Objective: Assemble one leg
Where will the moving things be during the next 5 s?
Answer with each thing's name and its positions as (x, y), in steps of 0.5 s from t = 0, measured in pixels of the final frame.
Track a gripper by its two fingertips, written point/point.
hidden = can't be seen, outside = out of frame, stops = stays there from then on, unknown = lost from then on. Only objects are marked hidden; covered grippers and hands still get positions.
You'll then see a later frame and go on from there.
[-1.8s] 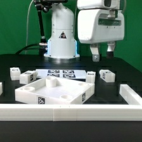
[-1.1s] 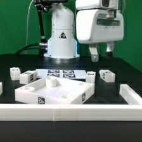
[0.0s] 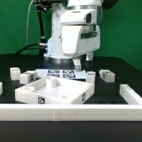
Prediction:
white square tabletop: (56, 91) (56, 91) (57, 91) (57, 91) (58, 91) (63, 92) (70, 95) (77, 96) (91, 97) (100, 97) (100, 97)
gripper: (79, 71)/(87, 67) (72, 85)/(80, 80) (72, 89)/(78, 85) (75, 87)/(76, 86) (75, 86)/(76, 86) (78, 86)/(78, 85) (76, 87)/(76, 87) (80, 88)/(79, 87) (91, 89)/(91, 88) (100, 89)/(99, 88) (101, 92)/(98, 85)

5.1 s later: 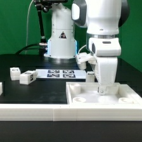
gripper: (101, 93)/(97, 85) (101, 90)/(98, 82) (106, 77)/(105, 71) (103, 77)/(108, 71) (103, 74)/(119, 71) (104, 74)/(122, 72) (103, 73)/(121, 71) (104, 73)/(121, 71) (104, 75)/(121, 74) (103, 78)/(119, 76) (105, 77)/(115, 77)

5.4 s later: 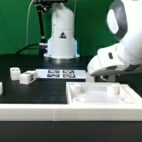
white table leg with tags: (108, 76) (109, 64) (111, 62) (112, 63) (112, 57) (112, 58) (110, 63) (118, 64) (123, 64) (123, 68) (124, 73)
gripper: (106, 77)/(114, 77) (108, 65)/(115, 65) (110, 62)/(118, 61) (109, 62)/(117, 61) (110, 54)/(118, 54) (110, 55)/(119, 55) (106, 53)/(116, 53) (110, 56)/(120, 56) (118, 56)/(129, 55) (118, 57)/(129, 56) (119, 65)/(130, 64)

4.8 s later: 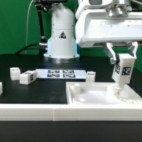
white table leg with tags: (123, 71) (125, 77) (127, 82) (128, 86) (125, 86) (125, 86) (125, 86) (125, 86) (126, 86) (127, 86) (127, 86)
gripper: (118, 62)/(129, 62) (121, 71)/(132, 70) (124, 75)/(135, 74) (122, 79)/(135, 78) (116, 80)/(140, 78) (114, 76)/(138, 74) (109, 76)/(133, 73) (114, 77)/(138, 73) (119, 78)/(138, 74) (123, 77)/(134, 75) (122, 77)/(134, 76)

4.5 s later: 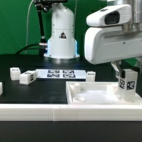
gripper: (123, 77)/(134, 75) (122, 77)/(134, 76) (121, 76)/(134, 77) (118, 76)/(140, 78) (117, 77)/outside (118, 79)/(141, 76) (120, 80)/(138, 76) (124, 79)/(133, 77) (120, 80)/(133, 79) (119, 79)/(131, 80) (116, 79)/(134, 81)

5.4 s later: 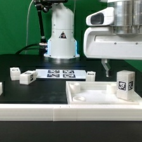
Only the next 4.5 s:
gripper: (113, 77)/(141, 78) (116, 78)/outside (117, 81)/(139, 77) (122, 81)/(135, 78) (121, 80)/(132, 78) (119, 80)/(132, 81) (119, 80)/(130, 82) (113, 78)/(139, 81) (115, 77)/outside (114, 81)/(138, 79)

